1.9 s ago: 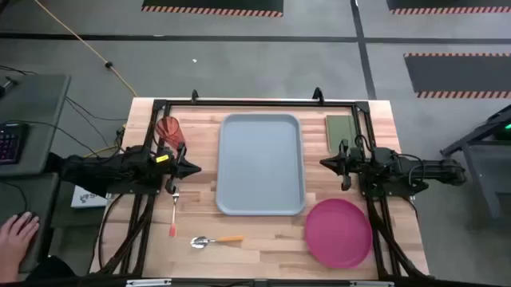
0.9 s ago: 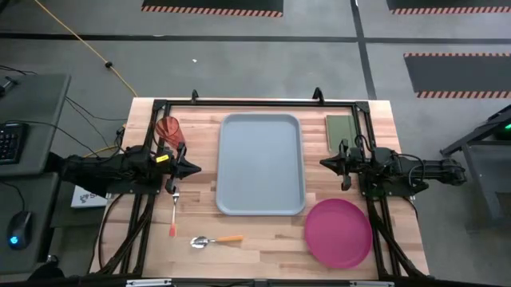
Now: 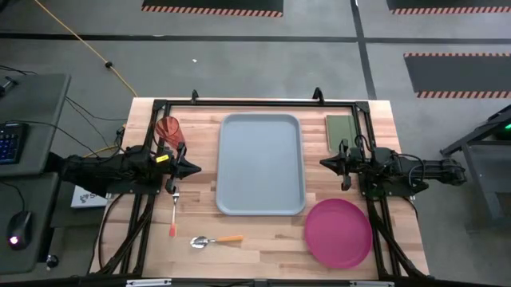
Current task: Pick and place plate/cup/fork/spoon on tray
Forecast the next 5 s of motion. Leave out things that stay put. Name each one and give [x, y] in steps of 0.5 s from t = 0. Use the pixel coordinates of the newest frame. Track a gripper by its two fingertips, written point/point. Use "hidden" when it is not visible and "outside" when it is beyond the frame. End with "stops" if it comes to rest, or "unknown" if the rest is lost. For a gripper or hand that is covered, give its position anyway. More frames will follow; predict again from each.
pink plate: [338, 233] [338, 233] [338, 233] [338, 233] [338, 233] [338, 233] [337, 233] [336, 233] [307, 200] [278, 167] [260, 146]
robot's right gripper: [320, 162]/[320, 162] [320, 162]/[320, 162] [320, 162]/[320, 162] [327, 150]/[327, 150] [315, 170]/[315, 165] [329, 199]/[331, 192] [330, 203]/[331, 194] [332, 204]/[332, 201] [327, 214]/[327, 213] [291, 154]/[291, 154] [285, 137]/[285, 137]

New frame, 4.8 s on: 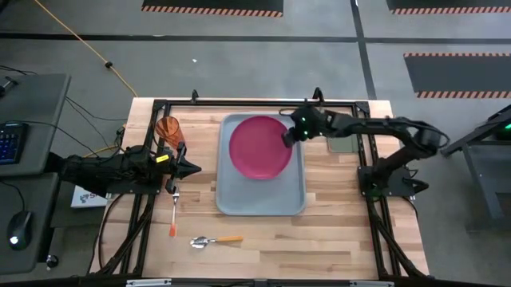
robot's left gripper: [201, 170]/[201, 170] [201, 170]/[201, 170] [201, 170]/[201, 170] [201, 170]/[201, 170] [201, 170]/[201, 170] [201, 170]/[201, 170] [201, 169]/[201, 169] [200, 168]/[200, 168] [200, 167]/[200, 167] [200, 157]/[200, 158] [185, 118]/[192, 125]
robot's right gripper: [285, 136]/[285, 136] [281, 135]/[282, 135] [282, 133]/[286, 132] [291, 124]/[296, 120] [296, 146]/[298, 141] [300, 151]/[301, 143] [299, 157]/[299, 149] stops

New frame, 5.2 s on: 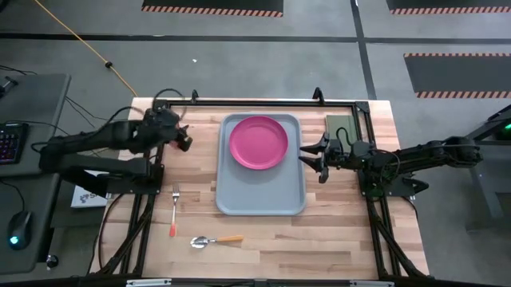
translucent red cup: [170, 133] [170, 133] [170, 133] [170, 133] [170, 132] [171, 130] [171, 128] [189, 130] [217, 171] [223, 182] [227, 188]
robot's left gripper: [178, 117]/[188, 125] [167, 124]/[177, 130] [170, 126]/[180, 132] [172, 130]/[182, 135] [174, 133]/[183, 139] [176, 136]/[183, 142] [179, 136]/[179, 136] [205, 137]/[206, 137] [223, 183]/[223, 183] [227, 196]/[226, 196] [226, 200]/[226, 201]

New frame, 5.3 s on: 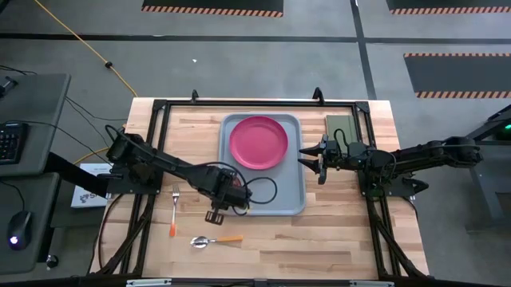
spoon with orange handle: [216, 241] [216, 241] [216, 241] [216, 241] [216, 241] [216, 241] [216, 241] [216, 241] [217, 241] [231, 239] [245, 237]
robot's left gripper: [227, 198]/[226, 201] [227, 196]/[225, 203] [228, 190]/[225, 201] [216, 166]/[216, 179] [222, 207]/[221, 220] [207, 235]/[207, 246] [195, 238]/[195, 239] [185, 243]/[185, 243] [188, 241]/[188, 241] [206, 239]/[206, 239] [224, 231]/[224, 231]

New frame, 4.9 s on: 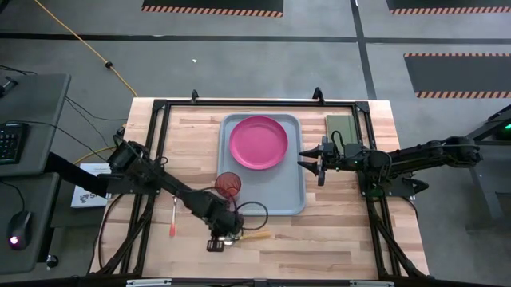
spoon with orange handle: [244, 238] [248, 237] [248, 237] [255, 235] [263, 234] [270, 232] [270, 232] [273, 233] [283, 233] [279, 212] [275, 191]
robot's left gripper: [224, 234]/[224, 234] [210, 242]/[210, 242] [218, 243]/[218, 243] [240, 230]/[240, 230] [230, 237]/[230, 237] [222, 211]/[222, 211] [226, 191]/[226, 191] [228, 189]/[228, 189] [228, 185]/[228, 185] stops
robot's right gripper: [298, 162]/[299, 155] [298, 162]/[299, 155] [298, 162]/[299, 154] [298, 164]/[298, 157] [297, 182]/[295, 174] [284, 221]/[282, 212] [279, 238]/[278, 228] [280, 232]/[280, 228] [292, 225]/[292, 224] [286, 187]/[286, 187] [280, 185]/[280, 185]

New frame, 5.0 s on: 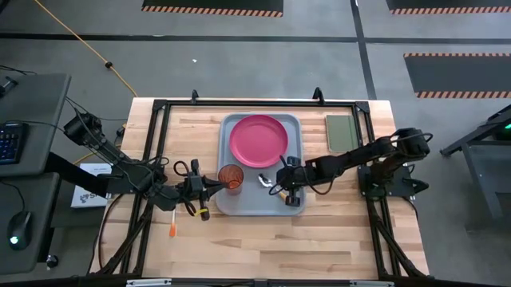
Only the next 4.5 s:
translucent red cup: [231, 179] [231, 179] [231, 179] [234, 178] [240, 175] stops
spoon with orange handle: [275, 191] [276, 191] [276, 190] [278, 188] [284, 182] [286, 177] stops
robot's right gripper: [280, 185]/[280, 185] [279, 194]/[281, 188] [279, 203]/[279, 202] [285, 200]/[285, 200] [294, 191]/[294, 191] [298, 181]/[298, 181] [292, 172]/[292, 172] [276, 165]/[276, 165] [268, 171]/[268, 171] [267, 176]/[267, 176]

